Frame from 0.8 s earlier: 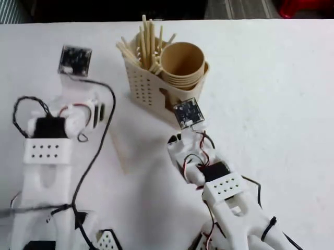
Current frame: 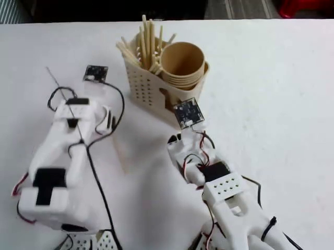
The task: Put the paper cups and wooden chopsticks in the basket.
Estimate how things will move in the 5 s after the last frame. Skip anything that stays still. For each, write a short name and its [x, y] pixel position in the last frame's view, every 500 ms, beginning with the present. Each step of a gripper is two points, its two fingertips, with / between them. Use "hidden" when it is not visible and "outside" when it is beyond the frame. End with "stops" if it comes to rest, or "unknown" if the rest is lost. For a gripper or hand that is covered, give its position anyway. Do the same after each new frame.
wooden chopstick: [115, 141] [110, 139] [100, 130] [88, 121] [100, 42] [120, 39] [137, 49] [144, 58] stops
left gripper: [108, 123]/[114, 122] [108, 117]/[112, 117] [101, 101]/[105, 101] [92, 82]/[98, 82] [97, 30]/[103, 30] [118, 10]/[125, 9] [136, 16]/[146, 14] [128, 34]/[140, 33] [101, 68]/[107, 67] [73, 106]/[78, 106] [82, 124]/[85, 124]
right gripper: [173, 136]/[179, 134] [173, 136]/[179, 134] [173, 136]/[179, 134] [173, 136]/[179, 134] [173, 136]/[179, 134] [173, 136]/[179, 134] [173, 136]/[179, 134] [173, 136]/[179, 134] [176, 133]/[182, 131] [196, 126]/[201, 125] [202, 134]/[207, 133]

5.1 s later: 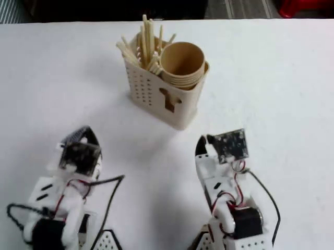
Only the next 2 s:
left gripper: [85, 127]/[89, 127] [94, 150]/[99, 151] [99, 165]/[103, 167] [99, 169]/[104, 170] [99, 169]/[104, 170]
right gripper: [202, 136]/[208, 135] [200, 159]/[205, 157] [200, 174]/[206, 173] stops

